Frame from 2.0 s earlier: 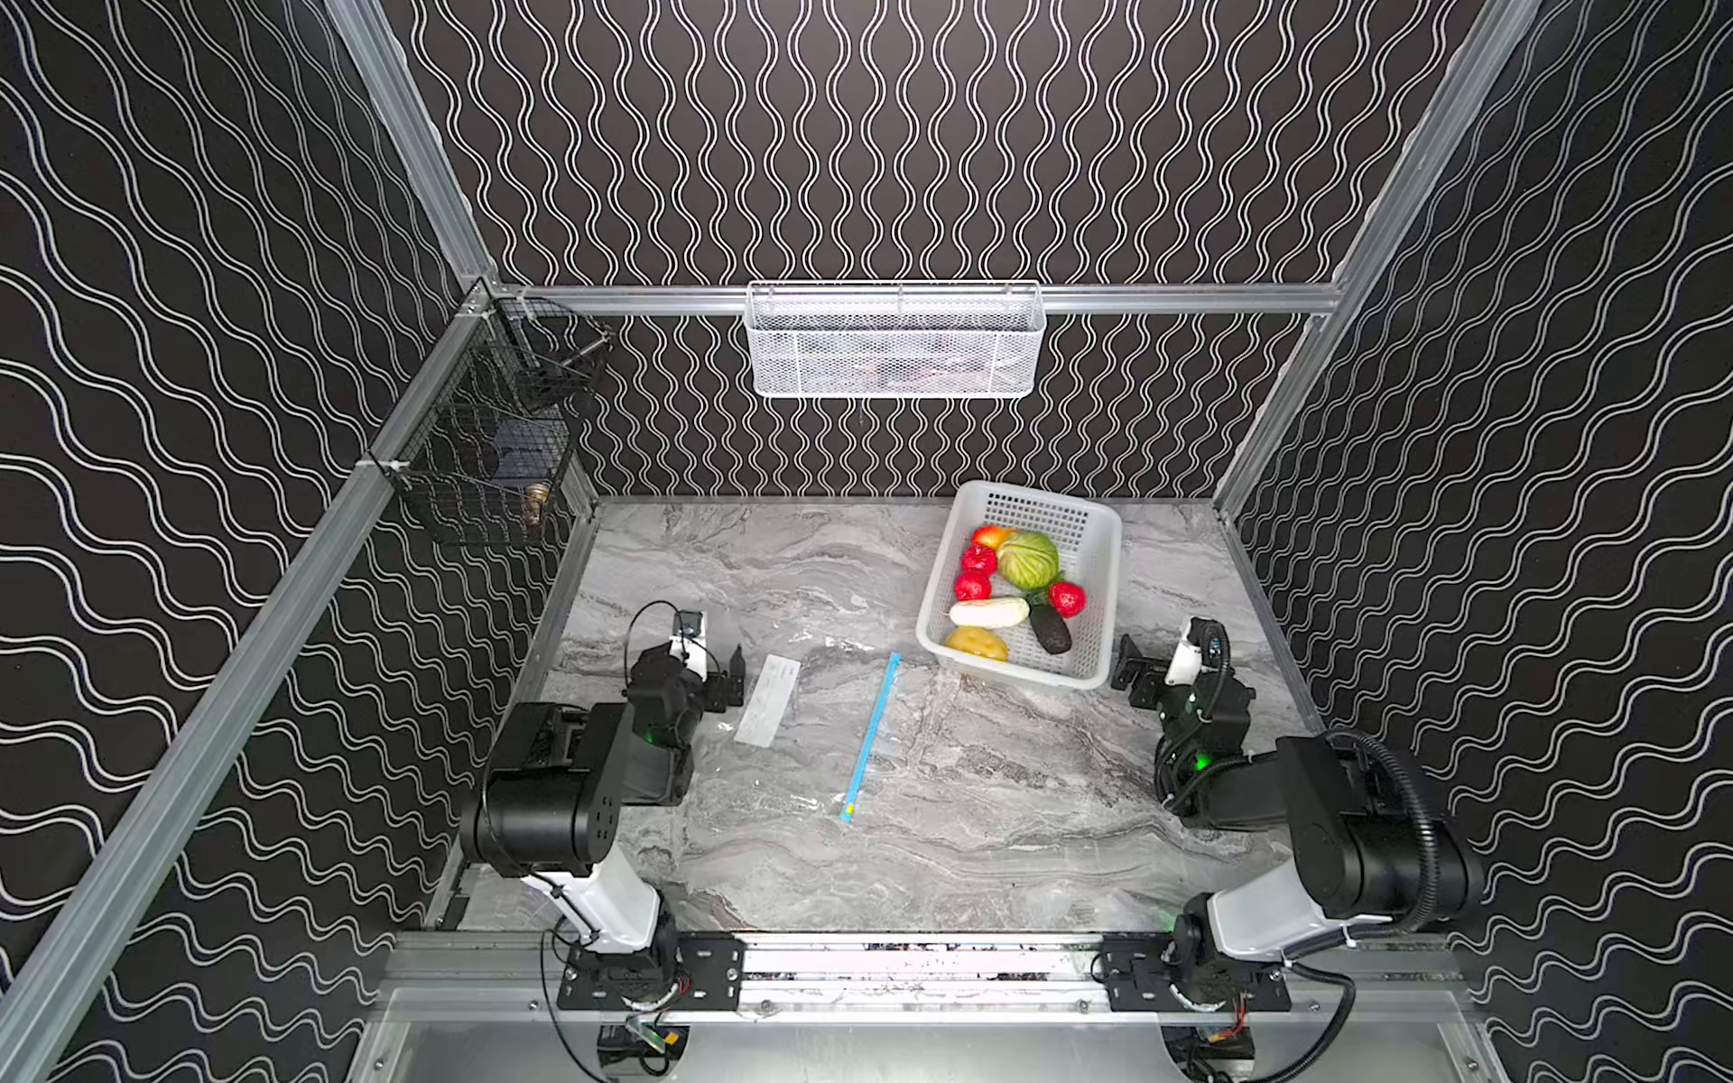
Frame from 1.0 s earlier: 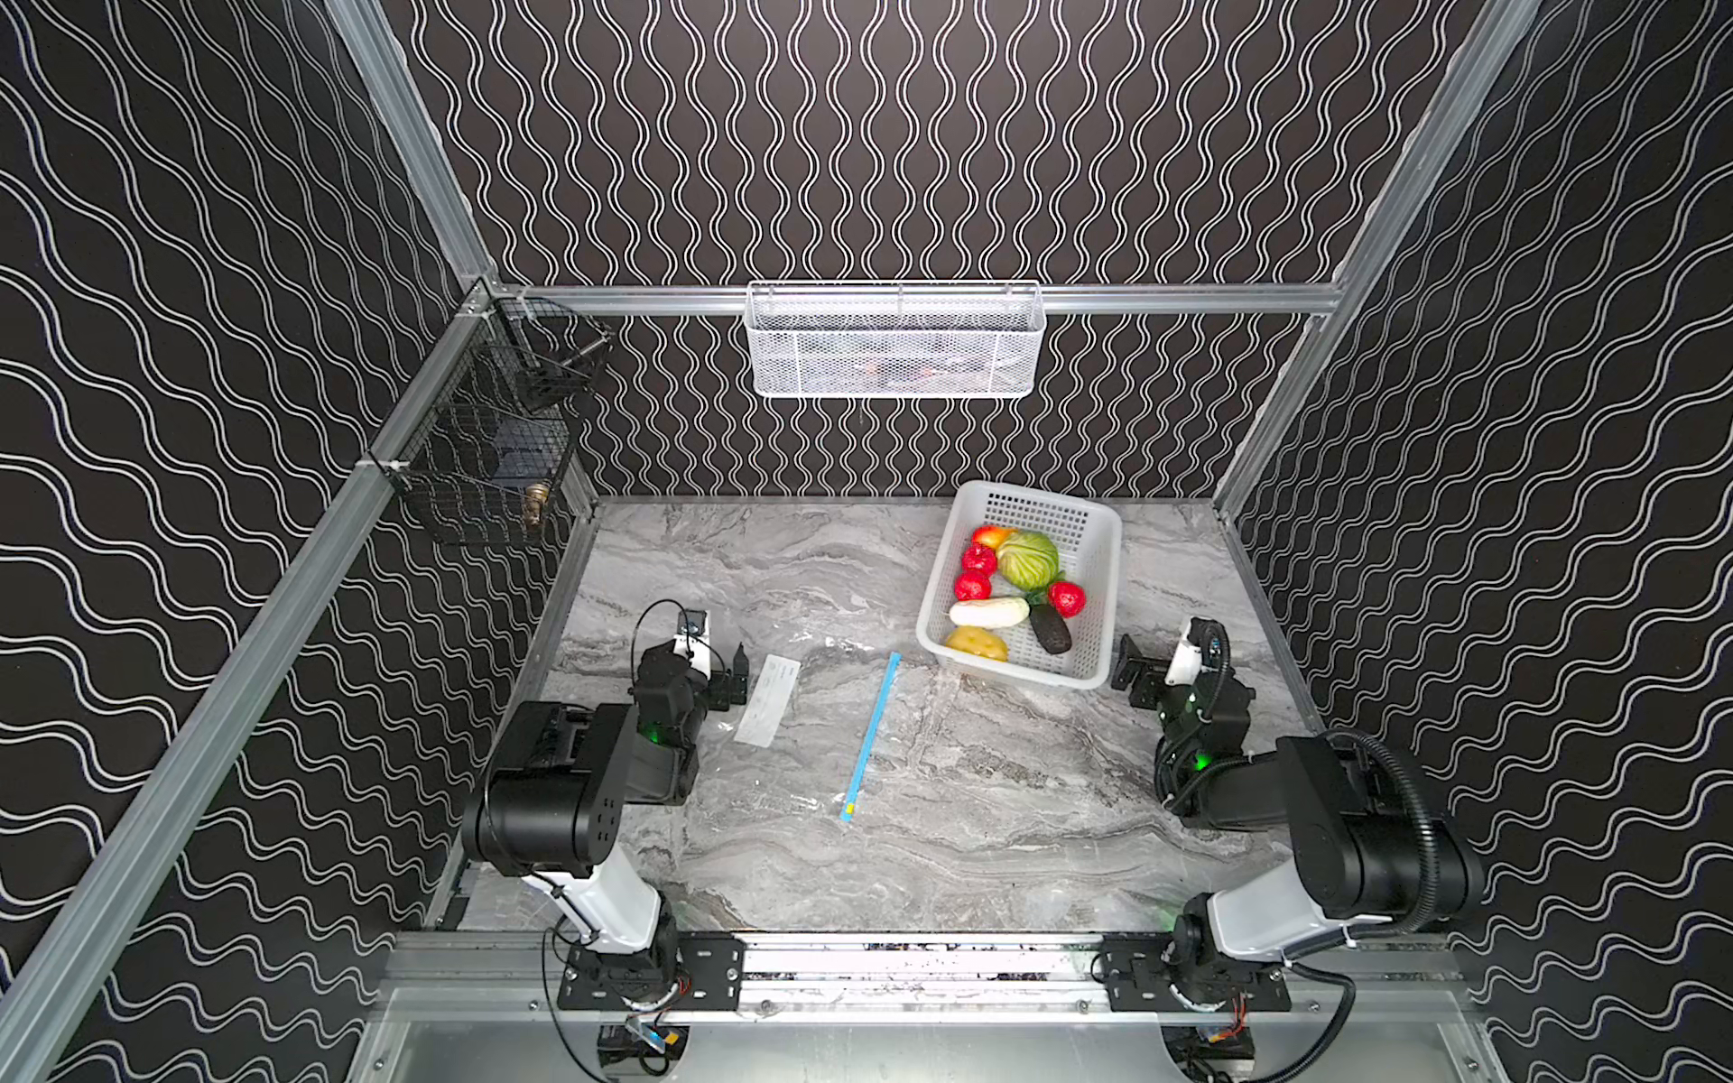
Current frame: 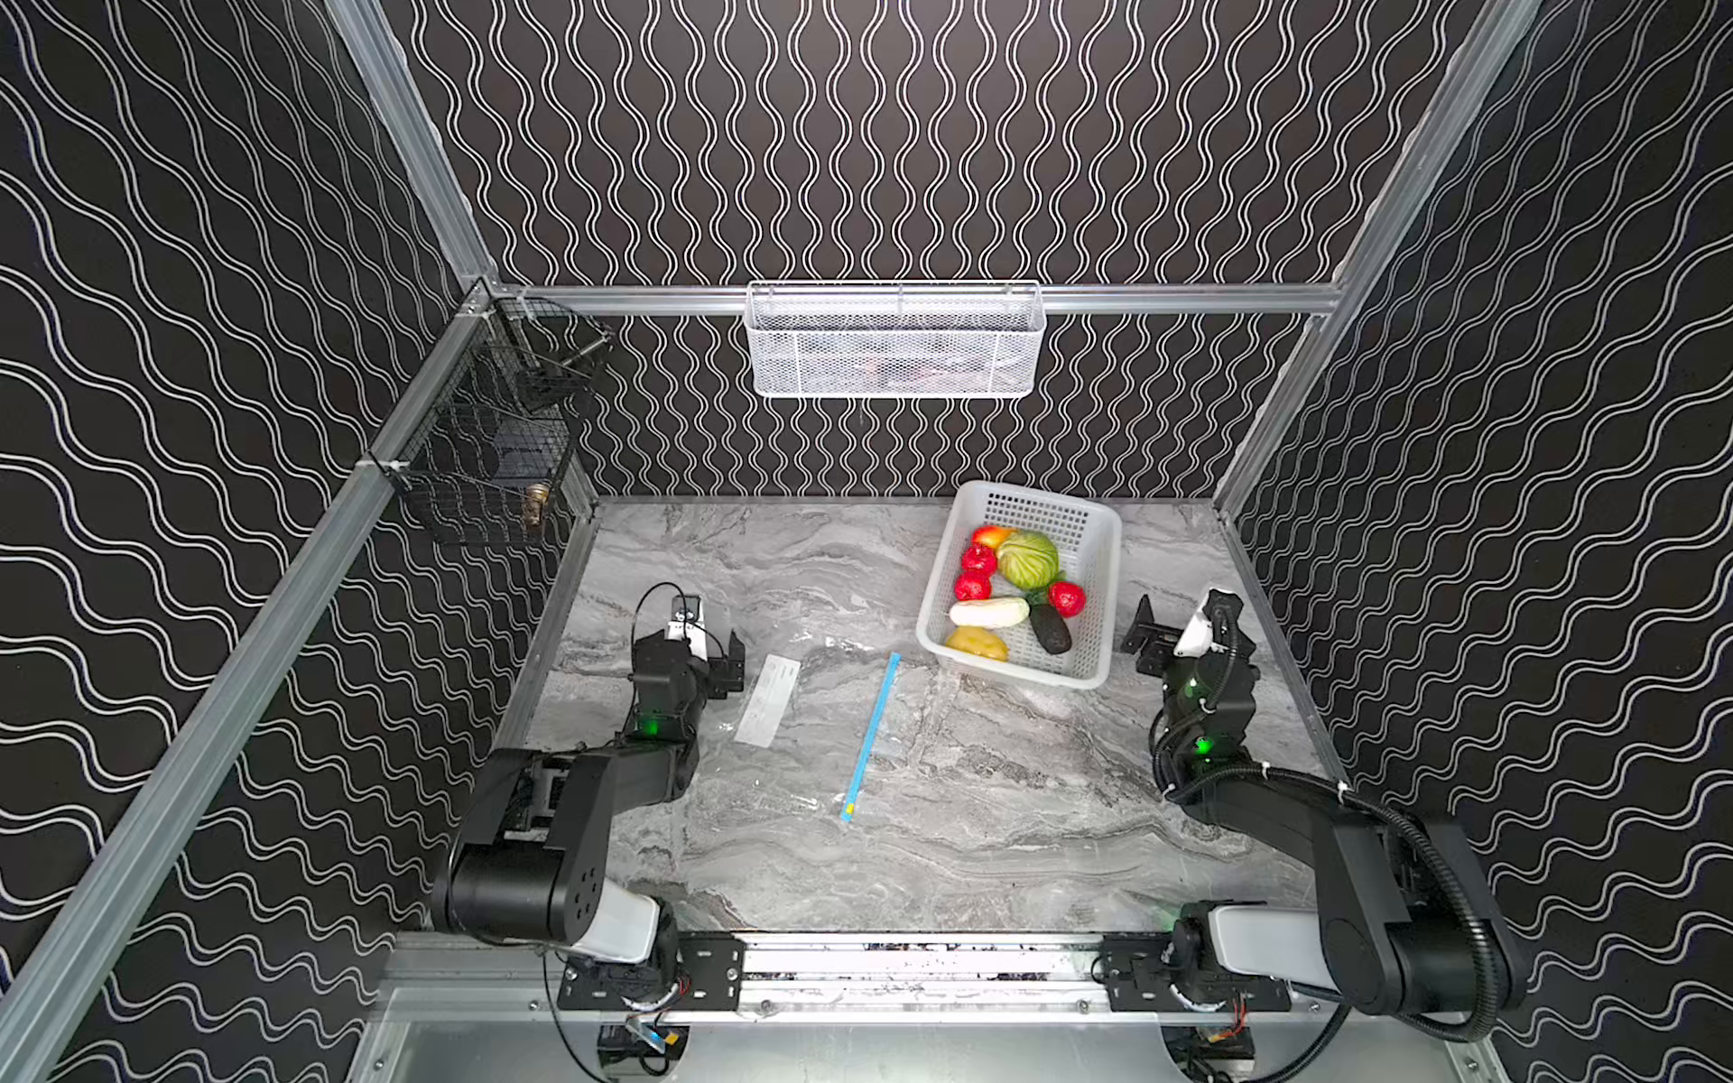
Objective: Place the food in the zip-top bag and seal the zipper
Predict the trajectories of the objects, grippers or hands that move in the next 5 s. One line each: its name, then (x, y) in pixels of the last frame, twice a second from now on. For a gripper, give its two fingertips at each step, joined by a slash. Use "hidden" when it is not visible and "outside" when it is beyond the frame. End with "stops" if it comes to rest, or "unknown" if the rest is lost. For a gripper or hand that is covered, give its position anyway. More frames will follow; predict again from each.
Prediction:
clear zip-top bag with blue zipper: (793, 717) (793, 717) (793, 717) (793, 717) (793, 717) (793, 717) (791, 713) (765, 684) (755, 661) (750, 641) (746, 621)
robot's left gripper: (668, 633)/(732, 636) (710, 581)/(773, 596) (763, 626)/(819, 649) (792, 636)/(848, 663) (808, 696)/(862, 734) (842, 723)/(880, 755) (859, 739)/(875, 753) (842, 712)/(842, 712) (813, 667)/(813, 667) (803, 640)/(803, 640) (793, 619)/(793, 619)
robot's right gripper: (1146, 601)/(1218, 615) (1121, 564)/(1190, 583) (1095, 580)/(1162, 599) (1090, 560)/(1157, 579) (1092, 583)/(1159, 602) (1092, 595)/(1159, 613) (1085, 591)/(1151, 609) (1084, 583)/(1149, 601) (984, 582)/(1043, 594) (876, 626)/(931, 635) (839, 622)/(898, 629)

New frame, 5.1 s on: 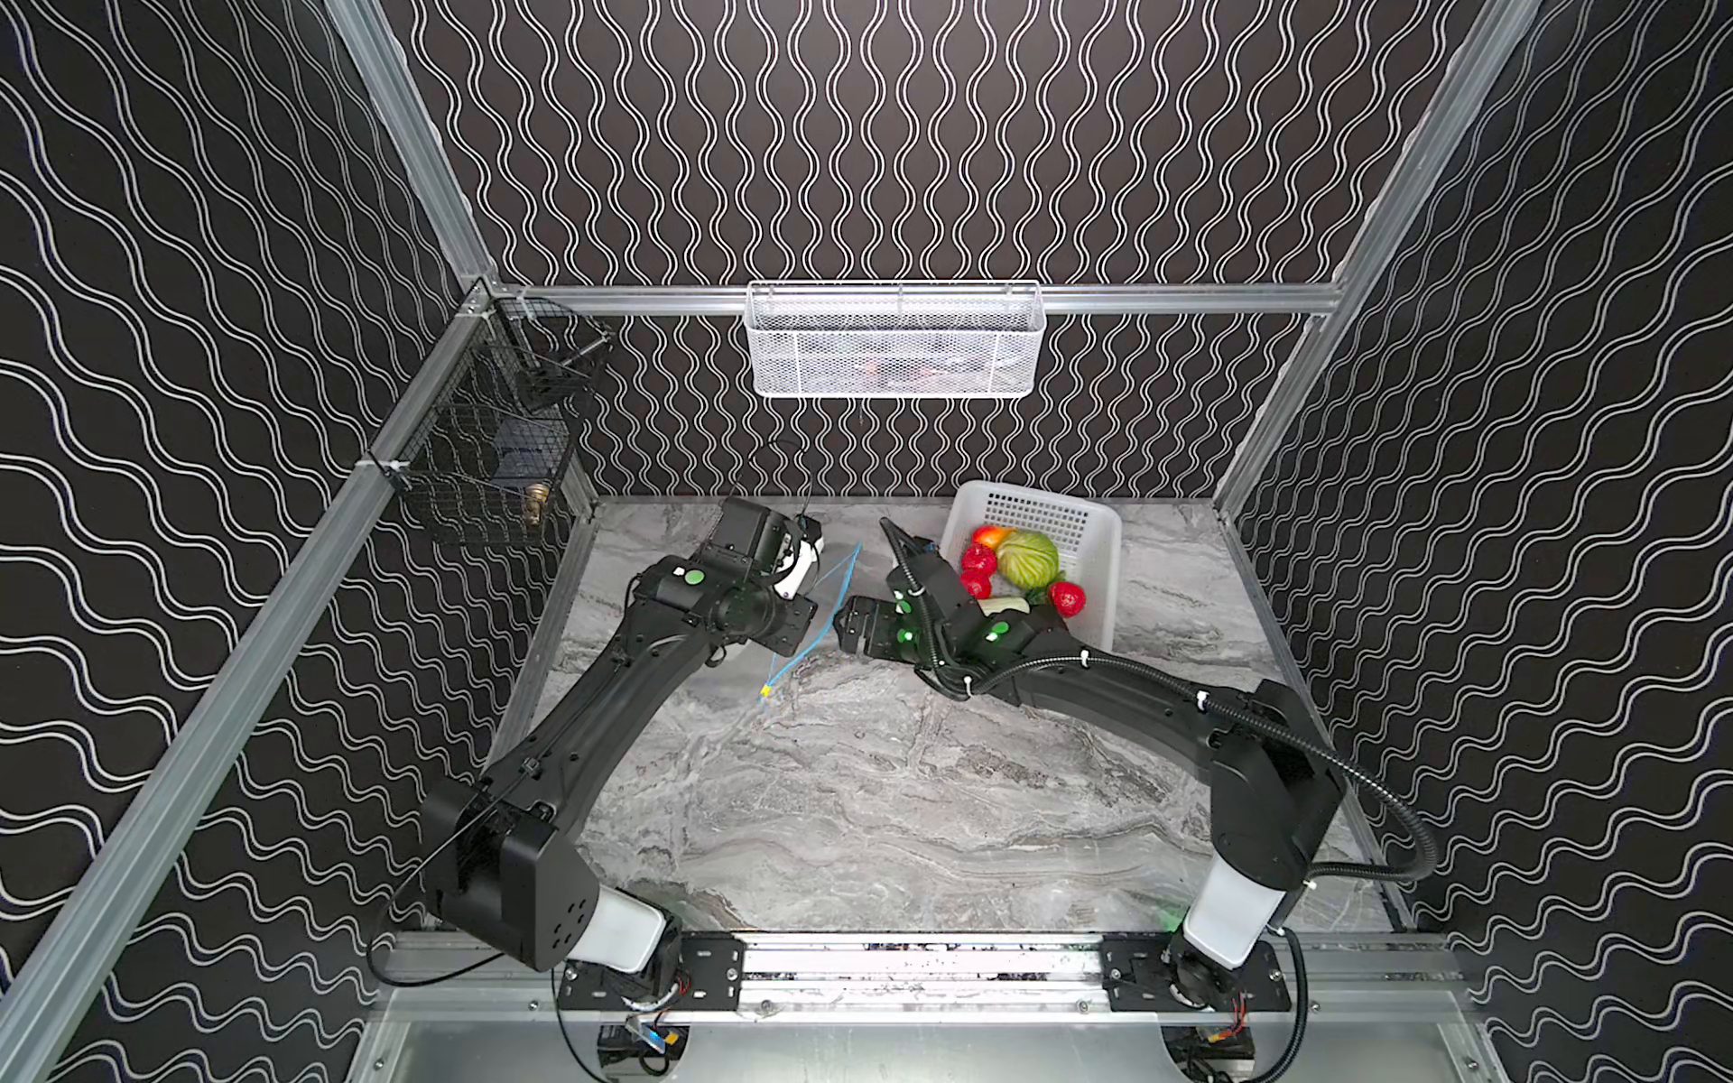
robot's left gripper: (792, 618)/(792, 618) (786, 615)/(786, 615) (780, 596)/(780, 597) (753, 580)/(753, 580) (757, 587)/(757, 587) (762, 592)/(762, 592) (763, 591)/(763, 591) (772, 603)/(772, 603) stops
robot's right gripper: (835, 623)/(895, 630) (812, 625)/(871, 632) (830, 628)/(887, 636) (849, 628)/(904, 638) (842, 594)/(897, 604) (921, 564)/(980, 576) (954, 561)/(1014, 571) (971, 568)/(1029, 577) (963, 567)/(1010, 576) (957, 577)/(994, 584) (959, 577)/(988, 583)

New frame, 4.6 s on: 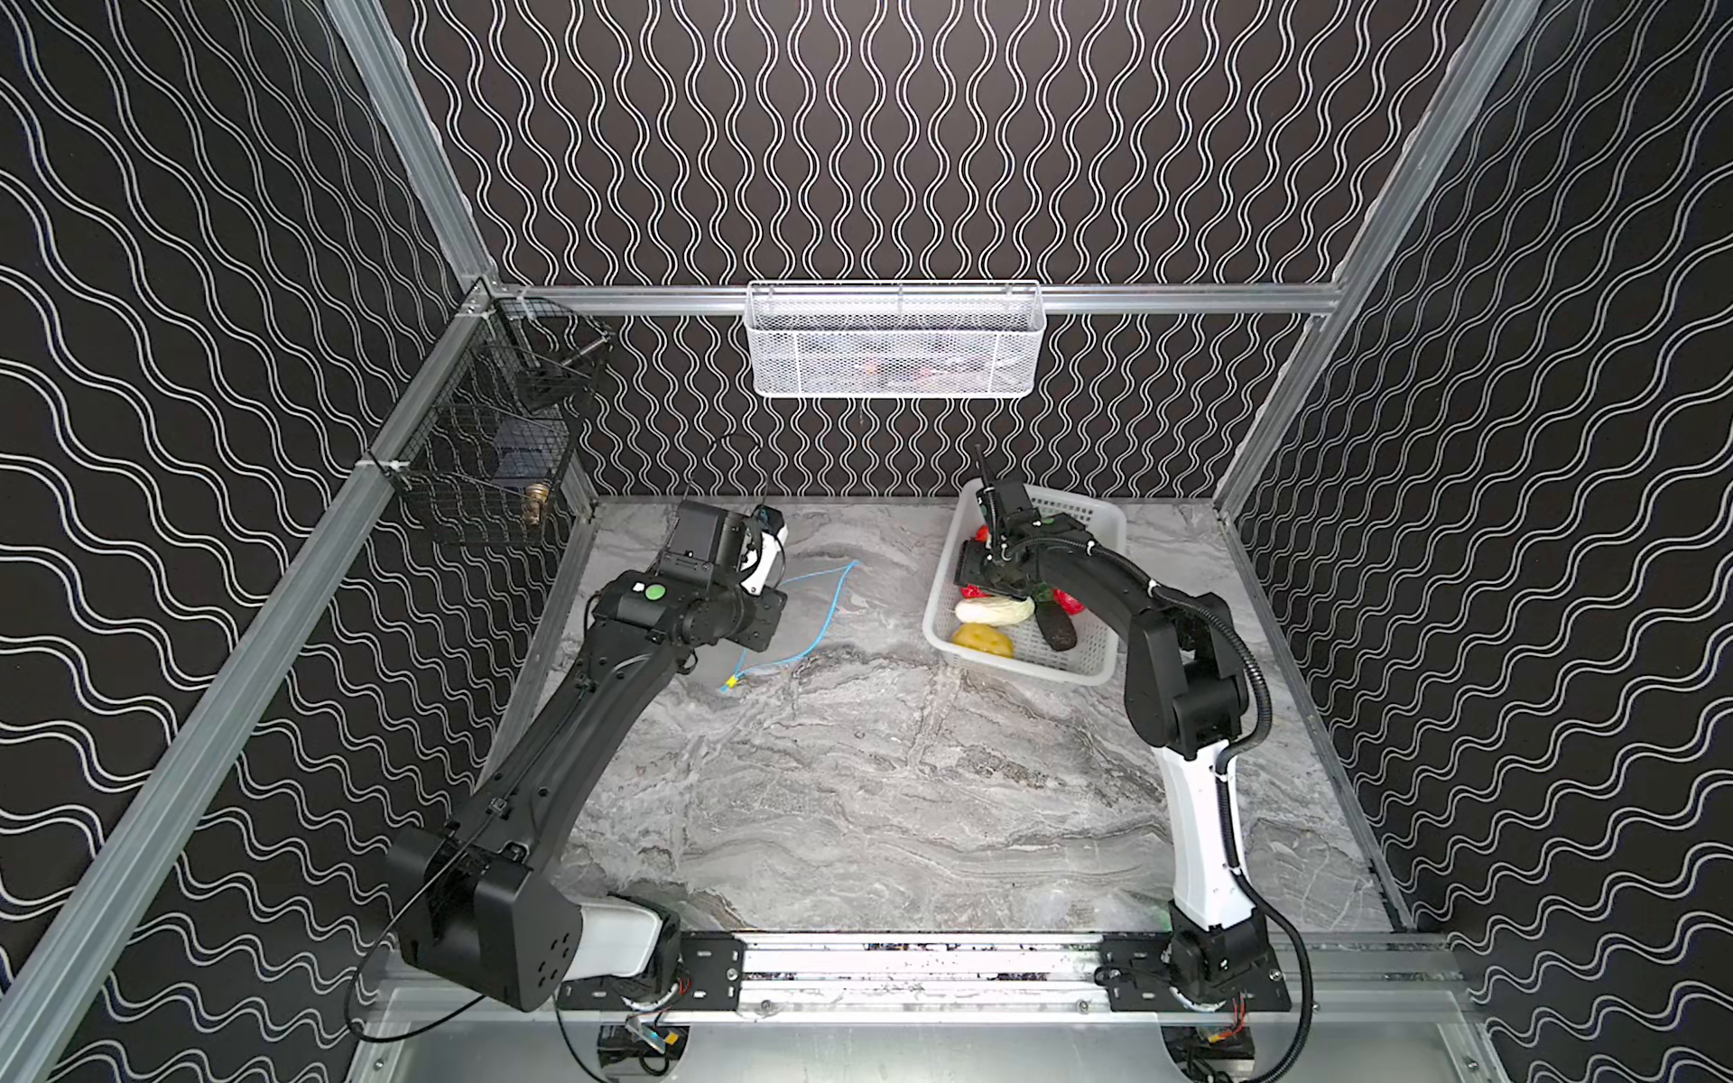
small red tomato: (975, 585) (976, 582) (979, 578) (987, 571) (989, 569) (973, 559) (922, 565) (865, 577) (822, 589) (795, 594) (791, 601)
robot's right gripper: (957, 577)/(994, 584) (959, 577)/(988, 583) (971, 571)/(999, 578) (982, 567)/(1010, 576) (989, 558)/(1016, 570) (974, 555)/(1000, 566) (920, 559)/(943, 566) (859, 580)/(881, 582) (815, 593)/(837, 593) (785, 594)/(810, 594) (785, 600)/(811, 600)

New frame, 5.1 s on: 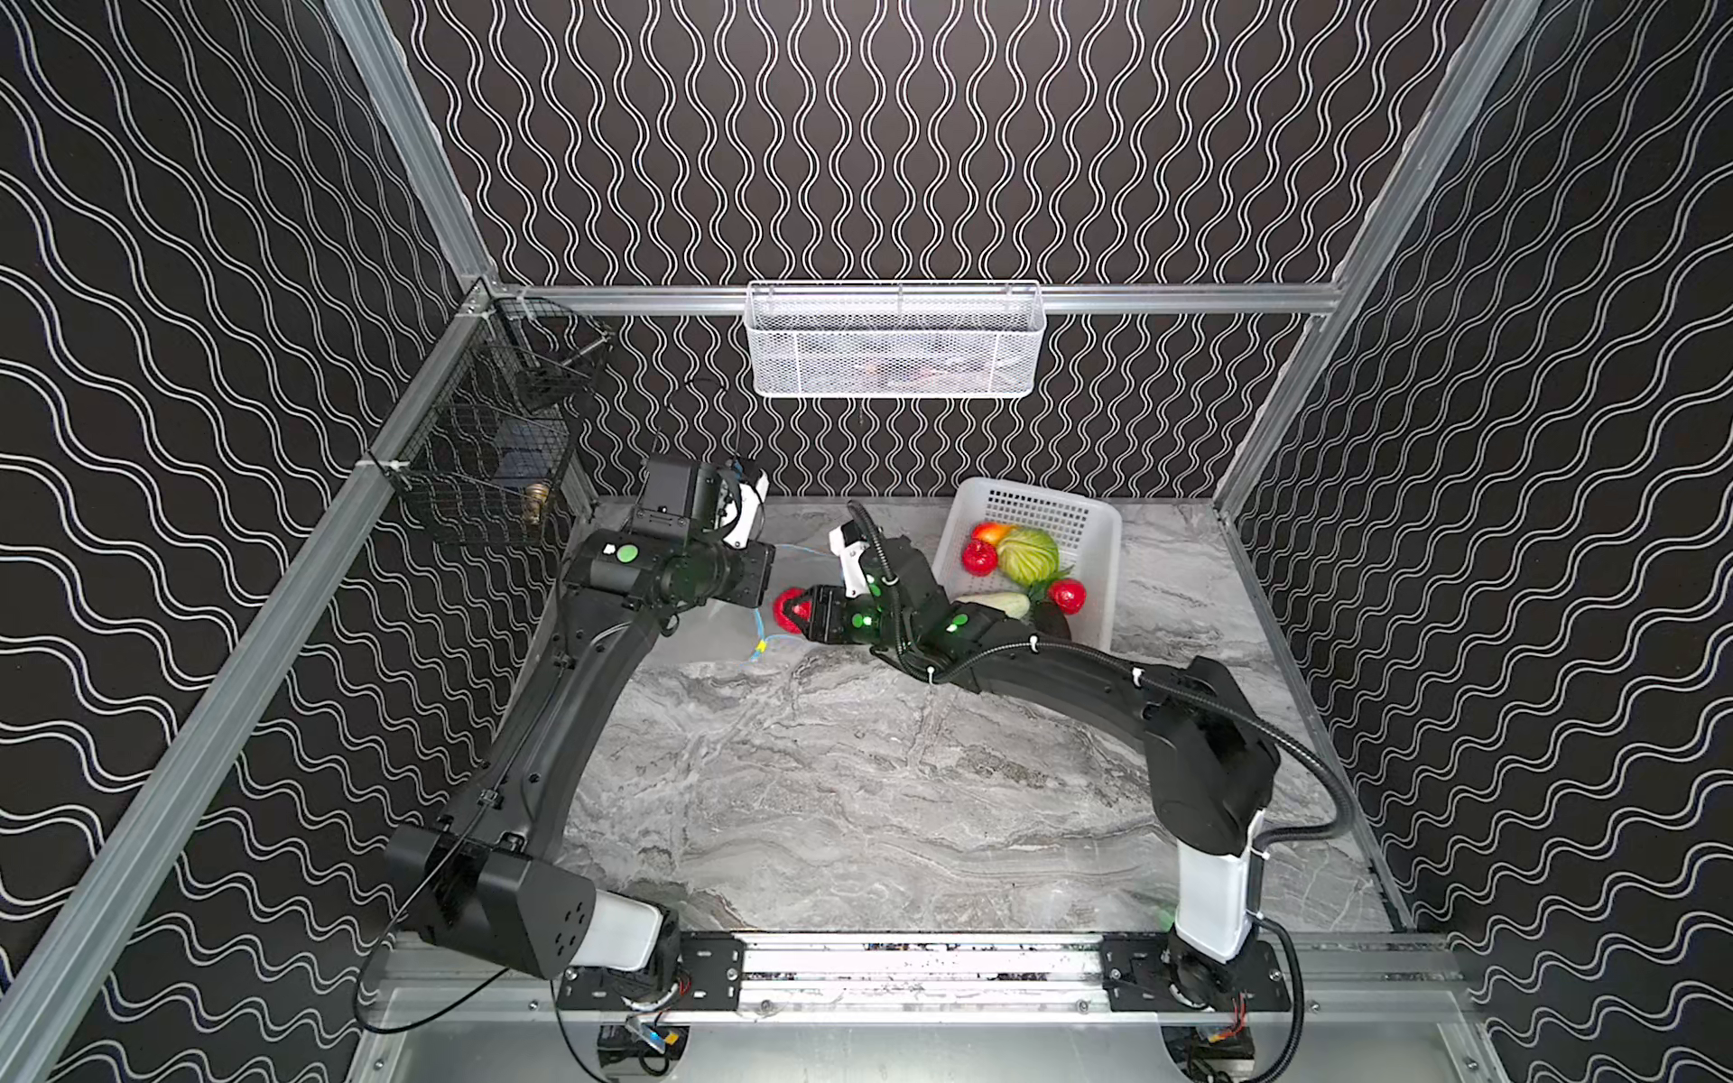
small red tomato: (793, 609) (790, 607) (786, 604) (770, 607) (752, 612) (734, 613) (727, 610) stops
robot's left gripper: (758, 566)/(759, 566) (757, 565)/(757, 565) (760, 570)/(760, 570) (758, 566)/(758, 566) (760, 567)/(760, 567) (757, 572)/(757, 572) (756, 572)/(756, 572) (730, 576)/(730, 576) stops
robot's right gripper: (785, 610)/(811, 609) (783, 606)/(810, 604) (777, 603)/(821, 601) (771, 578)/(823, 575) (790, 573)/(844, 568) (844, 541)/(896, 543) (884, 526)/(941, 533) (919, 523)/(978, 524) (948, 513)/(1008, 517) (995, 521)/(1053, 534) (1000, 535)/(1056, 548)

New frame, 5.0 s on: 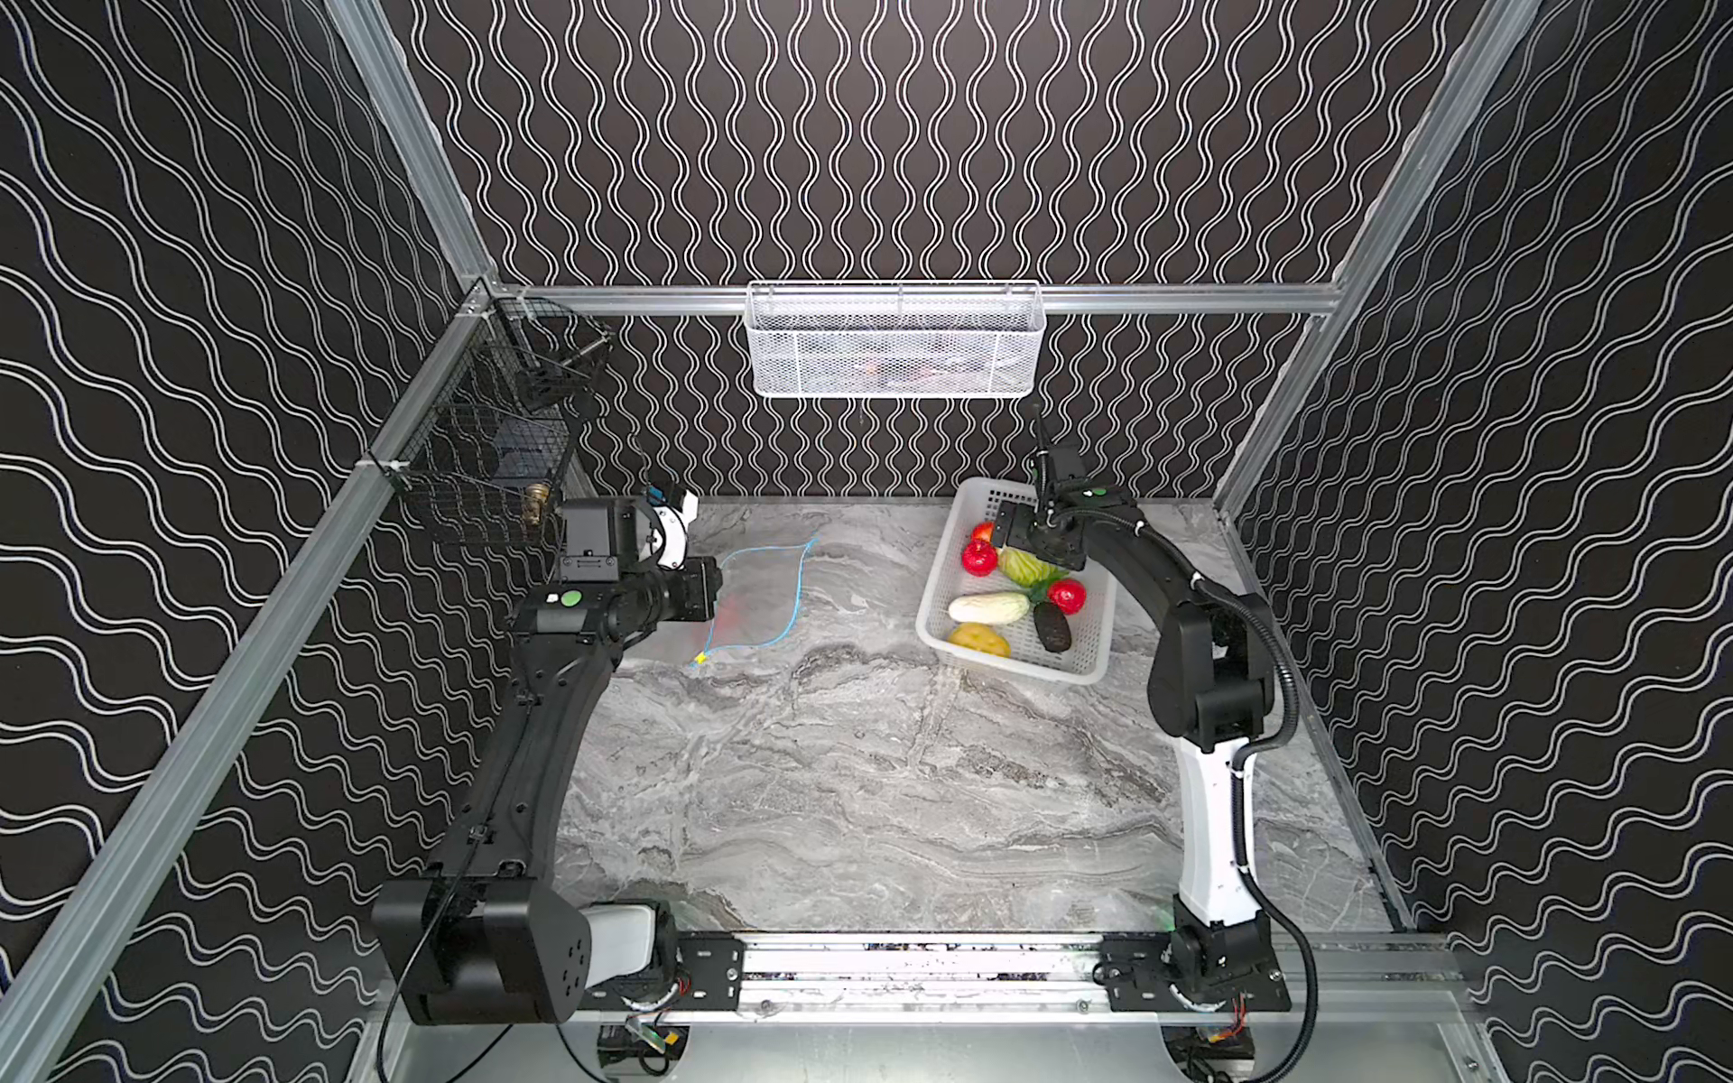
small red tomato: (720, 617) (707, 609) (699, 603) (694, 600) (691, 597) (688, 596) (684, 600) stops
green cabbage: (1026, 558) (1026, 558) (1026, 556) (1029, 552) (1033, 546) (1034, 537) (1034, 518) (1038, 500) (1022, 482) (974, 470) (923, 471)
robot's right gripper: (1000, 535)/(1056, 549) (1014, 538)/(1069, 551) (1006, 543)/(1055, 557) (1018, 546)/(1045, 554) (1031, 549)/(1032, 549) (1032, 527)/(1040, 530) (1034, 516)/(1043, 521) (1038, 503)/(1046, 508) (1032, 483)/(1040, 488) (974, 457)/(982, 461) (924, 466)/(931, 468)

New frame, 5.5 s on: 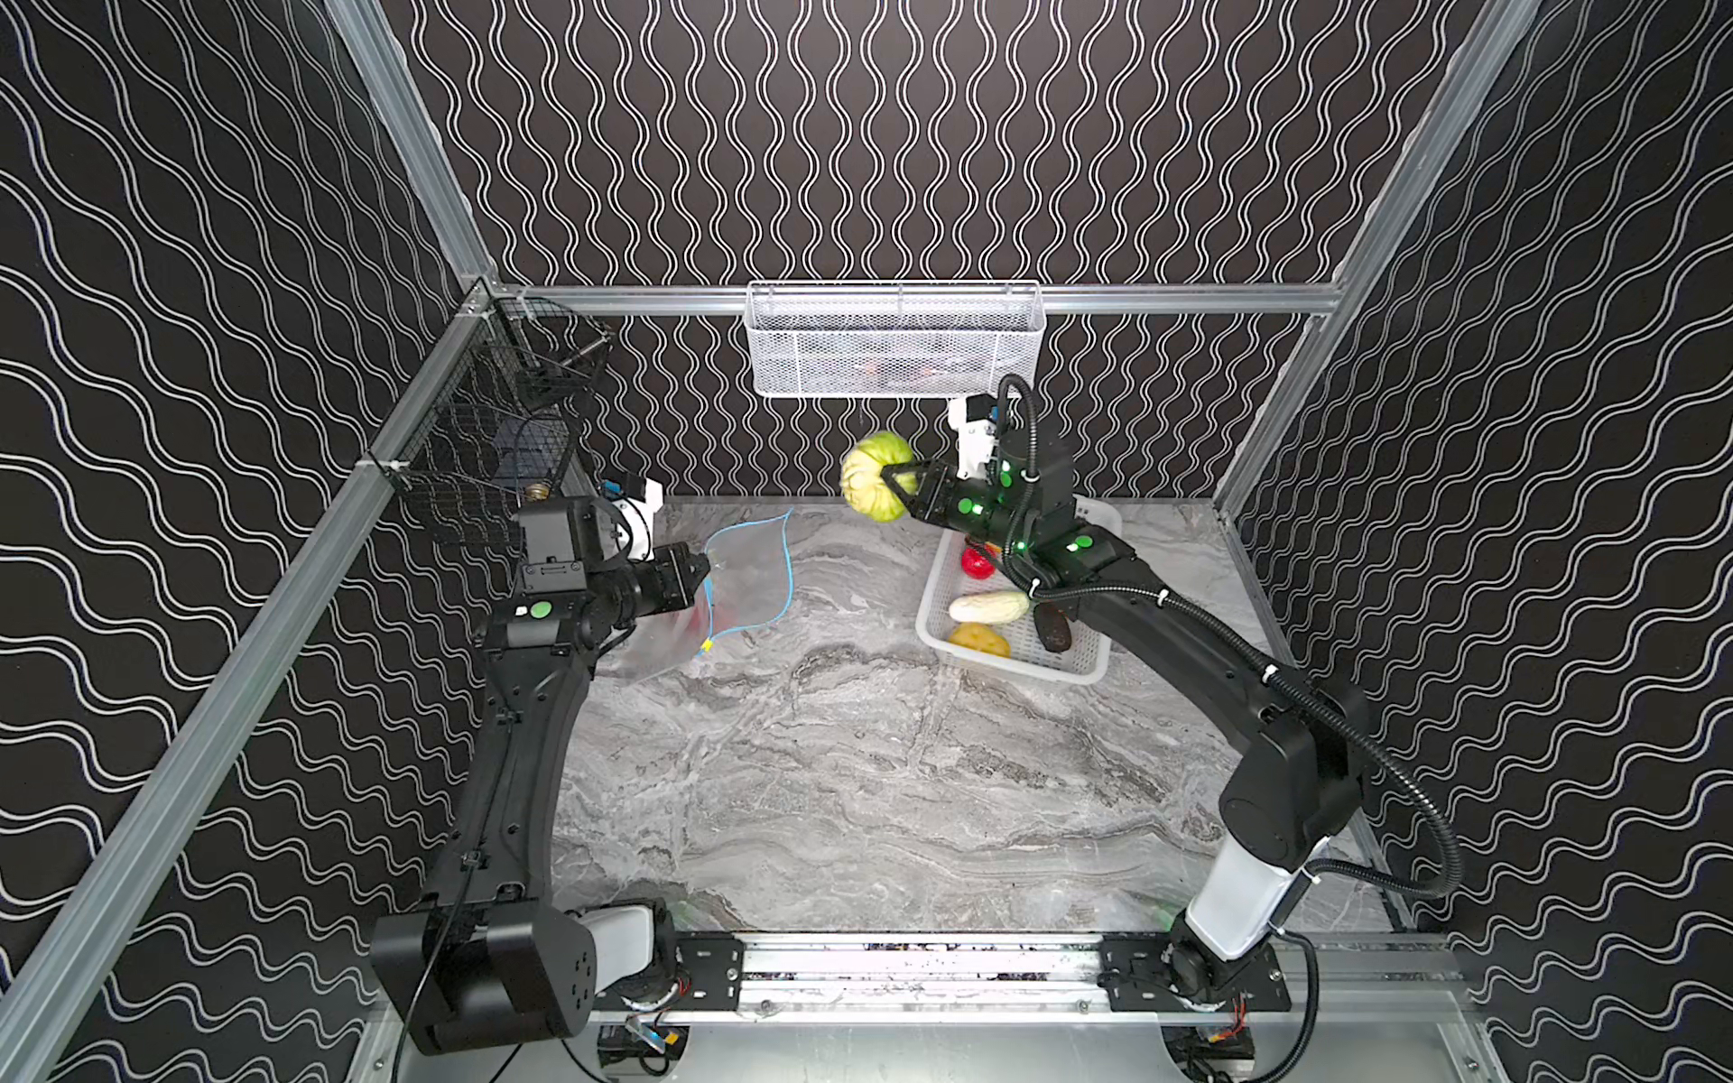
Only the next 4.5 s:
small red tomato: (685, 609) (689, 609) (690, 609) (693, 609) (697, 608) (703, 607) (707, 607) (711, 608) (732, 604) (753, 600)
green cabbage: (880, 477) (832, 505) (793, 523) (762, 550) (754, 561) (752, 568) (749, 575) (743, 580) (736, 595) (729, 611)
robot's left gripper: (707, 564)/(707, 564) (706, 554)/(706, 554) (707, 557)/(707, 557) (707, 552)/(707, 551) (715, 551)/(715, 551) (720, 549)/(720, 549) (722, 548)/(722, 548) (727, 546)/(727, 546) stops
robot's right gripper: (883, 474)/(891, 476) (840, 490)/(847, 492) (796, 521)/(803, 521) (765, 549)/(773, 548) (760, 562)/(769, 561) (755, 572)/(764, 570) (747, 574)/(757, 572) (737, 573)/(753, 569) (721, 575)/(762, 566) (721, 583)/(778, 571)

